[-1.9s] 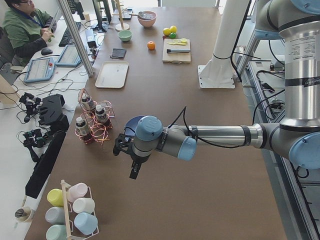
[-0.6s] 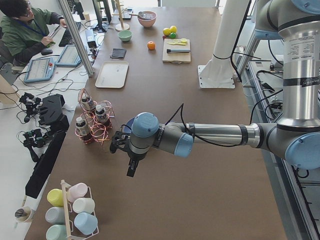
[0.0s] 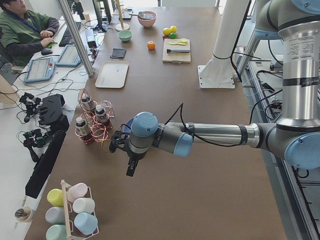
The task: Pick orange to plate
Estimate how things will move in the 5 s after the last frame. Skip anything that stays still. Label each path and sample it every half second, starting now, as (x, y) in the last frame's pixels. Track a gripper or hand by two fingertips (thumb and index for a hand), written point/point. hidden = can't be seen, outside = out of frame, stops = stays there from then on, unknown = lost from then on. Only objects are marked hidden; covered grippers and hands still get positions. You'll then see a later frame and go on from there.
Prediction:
left gripper: (129, 176)/(130, 172) (129, 176)/(130, 171) (129, 175)/(130, 171) (127, 174)/(128, 169) (126, 173)/(128, 169) (127, 174)/(129, 170) (128, 175)/(130, 171) (125, 172)/(126, 168) (121, 169)/(122, 165) (124, 159)/(126, 154) (128, 151)/(129, 147)
hand on the left: (51, 38)/(55, 42) (45, 38)/(49, 41) (39, 37)/(42, 40) (38, 34)/(40, 37) (36, 33)/(39, 35) (36, 33)/(39, 35) (36, 33)/(39, 35) (36, 34)/(39, 37) stops
hand on the right: (45, 32)/(48, 37) (42, 33)/(43, 37) (41, 34)/(38, 37) stops

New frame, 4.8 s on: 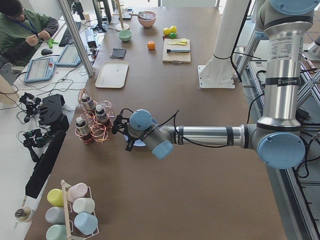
blue plate: (142, 131) (142, 131) (142, 131) (142, 131) (142, 130) (143, 130) (144, 124) (144, 106) (146, 86) (150, 78) (155, 75)
left gripper: (128, 151)/(129, 146) (129, 151)/(130, 147) (130, 152)/(131, 147) (130, 152)/(131, 148) (132, 152)/(133, 148) (134, 152)/(135, 147) (135, 145)/(136, 142) (136, 126)/(137, 123) (141, 101)/(142, 99) (147, 92)/(148, 90) (153, 87)/(153, 85)
right gripper: outside outside outside outside outside outside outside outside (142, 17)/(142, 14) (142, 21)/(143, 18) (143, 26)/(144, 23)

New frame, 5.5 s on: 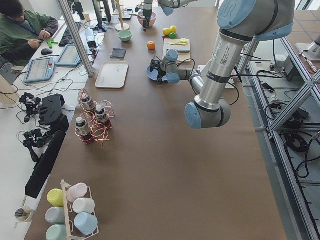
orange: (151, 46) (151, 46) (151, 46) (151, 46) (151, 45) (149, 45) (147, 44) hidden hidden (161, 69) (161, 70)
left gripper: (158, 83)/(159, 80) (154, 83)/(154, 81) (150, 83)/(149, 81) (150, 82)/(148, 80) (149, 82)/(148, 80) (148, 82)/(147, 80) (141, 83)/(139, 81) (127, 88)/(126, 85) (119, 99)/(118, 96) (113, 109)/(113, 106) (115, 115)/(115, 112)
right gripper: (145, 32)/(145, 28) (146, 39)/(147, 36) (148, 46)/(149, 42) (149, 47)/(149, 43) (149, 48)/(149, 44) (146, 48)/(147, 44) (146, 50)/(147, 46) (149, 57)/(149, 53) (154, 65)/(155, 61) (157, 71)/(159, 66) (156, 67)/(157, 62)
hand on the left: (38, 40)/(41, 42) (38, 40)/(40, 42) (37, 40)/(39, 42) (37, 39)/(39, 42) (36, 39)/(38, 42) (36, 39)/(38, 42) (36, 40)/(38, 42) (36, 40)/(38, 42) (37, 37)/(38, 40) (36, 35)/(38, 38) (32, 34)/(34, 38)
hand on the right: (42, 32)/(39, 38) (42, 32)/(39, 37) (42, 32)/(40, 37) (43, 32)/(40, 37) (43, 31)/(41, 36) (44, 31)/(42, 36) (44, 31)/(42, 36) (45, 31)/(44, 35) (49, 31)/(51, 34) (50, 31)/(55, 34) (41, 31)/(46, 34)

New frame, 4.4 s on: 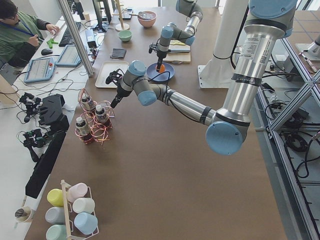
left gripper: (113, 108)/(112, 105) (115, 114)/(115, 111) (117, 120)/(117, 117) (120, 126)/(120, 123) (122, 144)/(122, 141) (124, 163)/(124, 159) (125, 173)/(126, 169) (127, 174)/(127, 170) stops
right gripper: (158, 71)/(159, 67) (156, 67)/(157, 63) (155, 63)/(155, 59) (153, 59)/(154, 55) outside outside outside outside outside outside outside
hand on the left: (37, 35)/(38, 38) (33, 34)/(35, 38) (29, 34)/(31, 38) (26, 34)/(27, 38) (24, 35)/(26, 39) (22, 37)/(25, 40) (23, 38)/(26, 41) stops
hand on the right: (51, 32)/(57, 34) (43, 31)/(47, 34) (34, 31)/(38, 34) (25, 31)/(29, 34) (25, 31)/(28, 35) (25, 32)/(27, 36) stops

